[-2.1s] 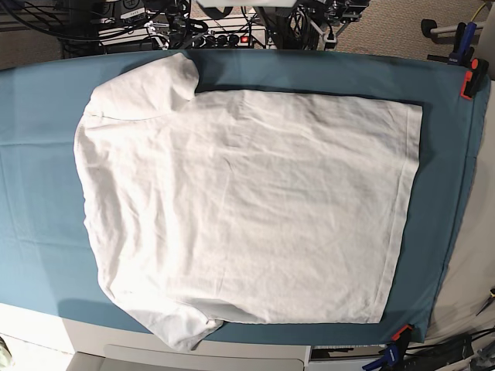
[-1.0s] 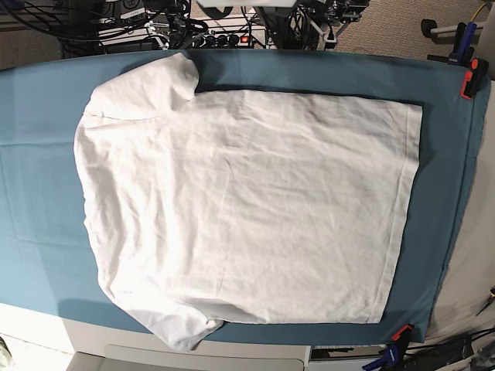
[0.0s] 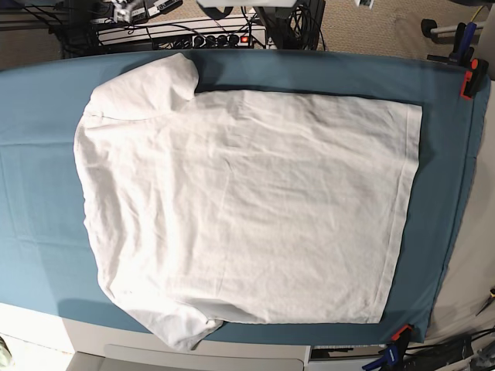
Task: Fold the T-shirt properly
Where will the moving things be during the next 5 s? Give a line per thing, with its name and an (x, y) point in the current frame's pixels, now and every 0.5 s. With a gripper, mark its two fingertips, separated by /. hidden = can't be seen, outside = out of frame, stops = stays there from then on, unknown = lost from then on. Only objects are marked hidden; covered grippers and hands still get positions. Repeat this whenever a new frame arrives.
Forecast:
robot's left gripper: outside outside (371, 30)/(370, 29) (370, 39)/(369, 39) (373, 49)/(372, 49) (373, 49)/(373, 48) (376, 50)/(375, 49) (422, 109)/(404, 98) (444, 144)/(428, 142) (461, 131)/(451, 135) (448, 121)/(439, 124)
robot's right gripper: outside outside (63, 60)/(63, 60) (84, 57)/(84, 57) (88, 93)/(82, 87) (113, 96)/(108, 90) (125, 99)/(119, 95) (124, 94)/(123, 94) stops

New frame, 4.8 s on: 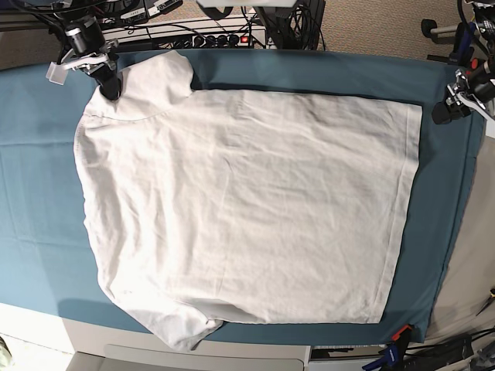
white T-shirt: (241, 197) (241, 197) (242, 195) (242, 194) (239, 178) (236, 159) (234, 147) (233, 140) (232, 156) (232, 174) (232, 180)
robot's left gripper: (449, 122)/(440, 125) (438, 117)/(429, 120) (413, 122)/(403, 123) (411, 118)/(409, 118) (411, 97)/(409, 97) (419, 70)/(418, 70) (422, 52)/(420, 51) (413, 38)/(411, 38) (414, 77)/(413, 77) (415, 115)/(413, 114) (395, 142)/(393, 141)
robot's right gripper: (123, 93)/(122, 93) (123, 93)/(123, 92) (124, 93)/(123, 92) (125, 90)/(124, 89) (106, 66)/(105, 65) (102, 37)/(101, 37) (104, 17)/(103, 17) (99, 8)/(98, 8) (91, 58)/(90, 57) (104, 121)/(102, 121) (112, 143)/(111, 143)

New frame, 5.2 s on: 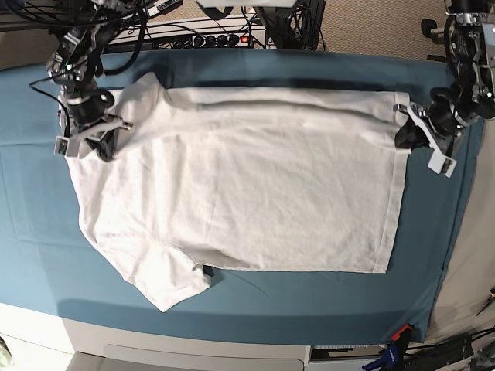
robot's left gripper: (402, 150)/(401, 149) (410, 156)/(408, 155) (423, 159)/(408, 155) (477, 166)/(459, 164) (483, 143)/(466, 140) (483, 144)/(466, 141) (483, 144)/(466, 141) (483, 144)/(466, 141) (465, 115)/(454, 117) (430, 113)/(419, 113) (417, 115)/(407, 114)
robot's right gripper: (115, 151)/(114, 151) (111, 161)/(110, 161) (116, 164)/(102, 160) (45, 124)/(33, 117) (68, 92)/(59, 84) (110, 105)/(98, 97) (88, 111)/(77, 101) (84, 118)/(76, 111) (81, 115)/(80, 114) stops

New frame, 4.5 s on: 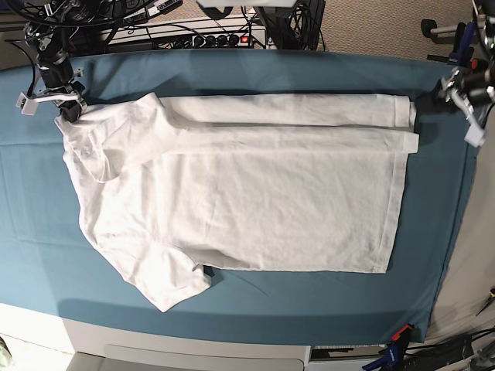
white T-shirt: (233, 185) (233, 185) (233, 185) (232, 177) (230, 168) (229, 158) (229, 155) stops
robot's left gripper: (430, 113)/(419, 113) (417, 115)/(407, 114) (409, 114)/(408, 114) (408, 108)/(407, 108) (403, 92)/(402, 91) (416, 85)/(415, 85) (426, 92)/(425, 92) (430, 83)/(424, 81) (469, 103)/(461, 101) outside/(490, 173) (447, 228)/(437, 221)
robot's right gripper: (81, 115)/(80, 114) (81, 115)/(80, 114) (82, 115)/(81, 115) (81, 101)/(80, 100) (75, 88)/(74, 88) (72, 72)/(70, 71) (72, 71)/(71, 70) (75, 71)/(66, 66) (48, 55)/(40, 49) (2, 124)/outside (69, 198)/(57, 195)

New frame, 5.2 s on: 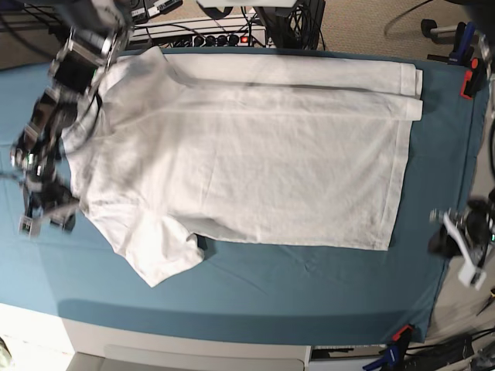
robot's left gripper: (443, 255)/(433, 251) (414, 259)/(407, 263) (403, 245)/(396, 248) (397, 230)/(390, 234) (387, 240)/(381, 244) (378, 247)/(377, 248) (378, 247)/(377, 248) (377, 249)/(376, 249) (376, 250)/(375, 251) (376, 250)/(375, 251) (380, 253)/(379, 253)
robot's right gripper: (78, 222)/(67, 218) (115, 275)/(104, 272) (139, 272)/(126, 272) (136, 271)/(123, 271) (139, 262)/(127, 262) (135, 259)/(123, 260) (93, 250)/(74, 246) (107, 231)/(93, 222) (122, 229)/(105, 225) (111, 228)/(109, 227) (114, 237)/(113, 237)

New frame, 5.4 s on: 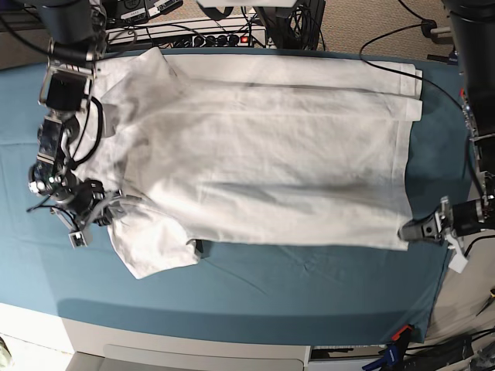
white T-shirt: (232, 151) (233, 144) (235, 137) (234, 132) (234, 128) (233, 126) stops
robot's left gripper: (405, 241)/(405, 241) (428, 236)/(428, 236) (422, 205)/(422, 205) (416, 188)/(416, 188) (425, 189)/(425, 189) (421, 182)/(421, 182) (428, 180)/(423, 182) (446, 192)/(440, 192) (482, 224)/(477, 225) (486, 228)/(481, 229) (485, 228)/(481, 229)
robot's right gripper: (111, 215)/(110, 215) (97, 196)/(96, 196) (82, 192)/(81, 193) (74, 188)/(73, 188) (78, 166)/(77, 167) (72, 164)/(71, 164) (71, 159)/(64, 161) (68, 159)/(52, 163) (44, 201)/(28, 198) (86, 231)/(77, 223) (118, 212)/(105, 207)

